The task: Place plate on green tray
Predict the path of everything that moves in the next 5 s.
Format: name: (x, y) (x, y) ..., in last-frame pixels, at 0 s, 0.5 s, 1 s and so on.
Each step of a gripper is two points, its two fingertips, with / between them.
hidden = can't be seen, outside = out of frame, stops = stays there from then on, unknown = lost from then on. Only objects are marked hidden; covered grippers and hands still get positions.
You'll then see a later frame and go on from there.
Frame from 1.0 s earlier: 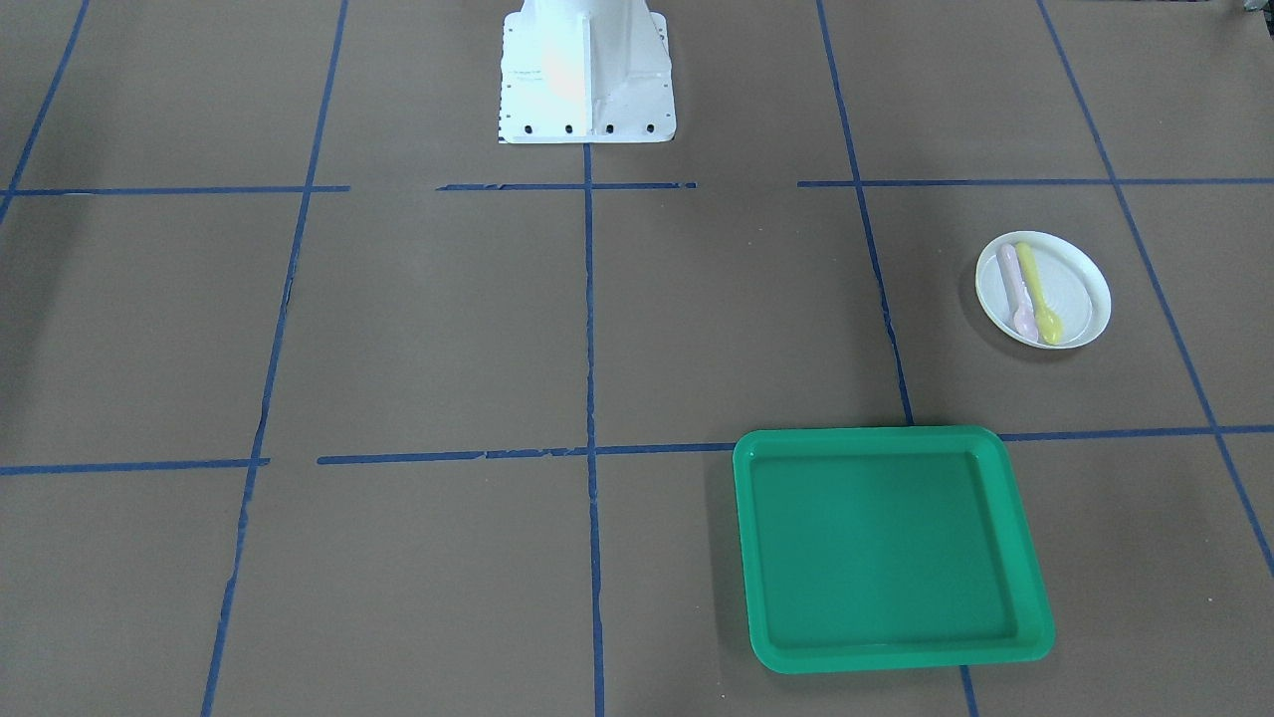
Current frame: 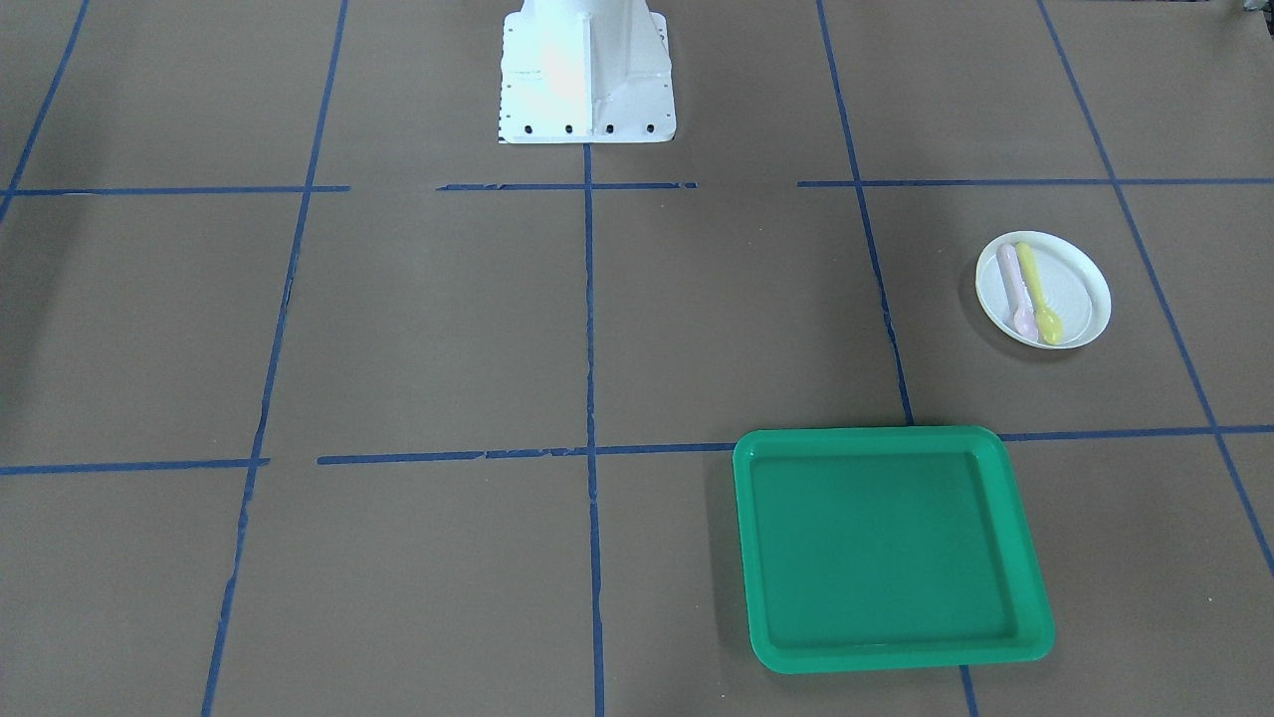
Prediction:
white round plate: (1043, 289) (1043, 289) (1043, 289) (1043, 289) (1043, 289) (1041, 288) (1024, 285) (1008, 281) (964, 294) (925, 337) (901, 416)
pink plastic spoon: (1015, 291) (1015, 291) (1015, 291) (1015, 291) (1015, 291) (1013, 290) (997, 285) (982, 280) (938, 296) (899, 341) (874, 420)
yellow plastic spoon: (1039, 295) (1039, 295) (1039, 295) (1039, 295) (1039, 295) (1037, 294) (1020, 289) (1004, 284) (962, 298) (925, 343) (901, 422)
robot's left gripper: outside outside outside/(1270, 266) (1216, 281)/(1155, 281) (1145, 285)/(1091, 284) (1109, 282)/(1060, 281) (1080, 281)/(1054, 280) (1059, 277)/(1058, 277) (1026, 261)/(1025, 261) (965, 353)/(964, 353) (934, 467)/(932, 467)

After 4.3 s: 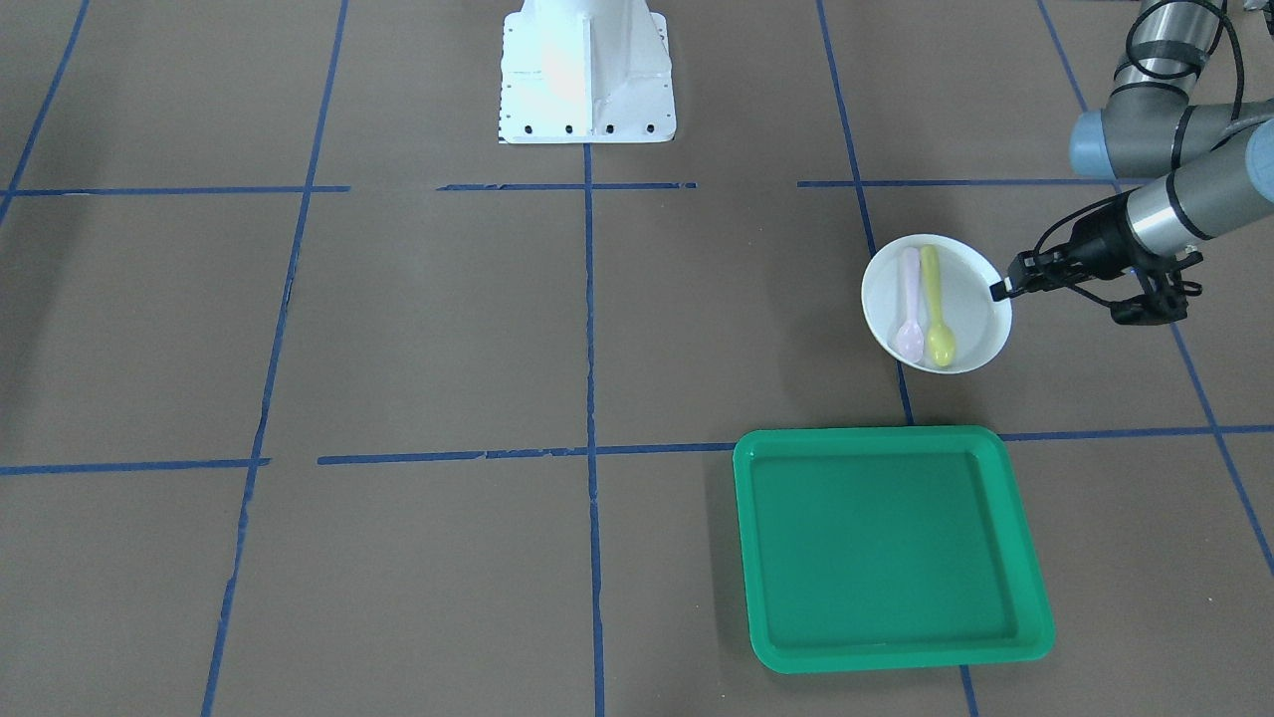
white round plate: (936, 303) (911, 382) (887, 462) (866, 530) stops
pink plastic spoon: (910, 307) (885, 386) (860, 466) (838, 534) stops
yellow plastic spoon: (936, 309) (911, 388) (887, 468) (866, 536) stops
robot's left gripper: (993, 297)/(992, 297) (943, 429)/(941, 429) (933, 488)/(931, 488) (932, 500)/(930, 501) (962, 496)/(936, 504) (1090, 455)/(1027, 452) outside/(1253, 437) outside outside outside outside

